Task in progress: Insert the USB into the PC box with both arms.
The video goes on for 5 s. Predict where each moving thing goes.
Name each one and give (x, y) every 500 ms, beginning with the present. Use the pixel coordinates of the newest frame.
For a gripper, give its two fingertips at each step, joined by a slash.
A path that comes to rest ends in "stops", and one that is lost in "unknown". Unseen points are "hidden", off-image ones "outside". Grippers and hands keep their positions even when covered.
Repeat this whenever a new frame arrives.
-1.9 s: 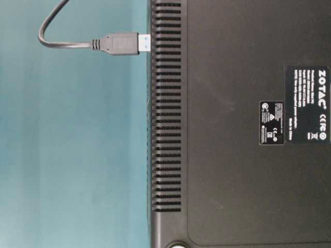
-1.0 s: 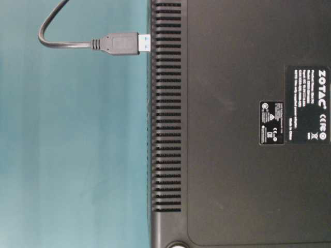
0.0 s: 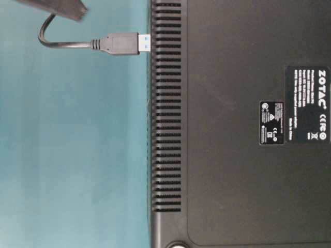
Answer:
black USB cable plug: (122, 44) (122, 48) (121, 49) (121, 48) (119, 51) (109, 68) (100, 85) (98, 97) (106, 103) (114, 109) (119, 112)
black robot gripper: (83, 14)/(80, 16) (88, 37)/(95, 41) (93, 51)/(103, 55) (101, 51)/(104, 53) (105, 56)/(102, 56) (94, 72)/(93, 72) (83, 89)/(83, 88) (81, 100)/(81, 99) (89, 106)/(90, 105) (98, 112)/(98, 110) (103, 114)/(104, 113)

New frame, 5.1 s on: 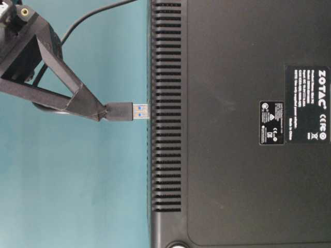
black USB cable plug: (119, 112) (119, 111) (119, 110) (119, 110) (123, 107) (124, 109) (129, 110) (129, 110) stops
black robot gripper: (103, 114)/(104, 113) (103, 113)/(103, 112) (103, 112)/(103, 111) (103, 113)/(103, 112) (108, 110)/(107, 109) (110, 111)/(109, 110) (115, 115)/(114, 112) (115, 114)/(114, 112) (117, 114)/(115, 112) (117, 113)/(116, 112) (121, 112)/(118, 111)

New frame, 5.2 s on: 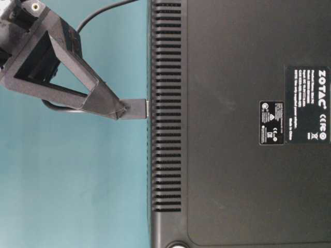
black robot gripper: (123, 112)/(119, 111) (123, 113)/(120, 111) (124, 111)/(121, 110) (126, 112)/(123, 111) (127, 114)/(124, 112) (128, 114)/(124, 112) (130, 110)/(123, 108) (122, 103)/(115, 105) (113, 97)/(105, 102) (110, 86)/(102, 87) (90, 53)/(85, 53)

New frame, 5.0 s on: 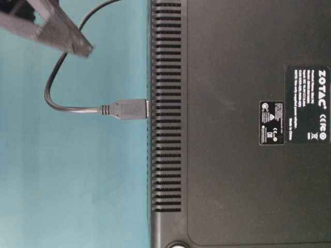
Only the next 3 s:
black robot gripper: (90, 53)/(85, 53) (81, 50)/(77, 50) (71, 46)/(70, 46) (64, 44)/(64, 44) stops

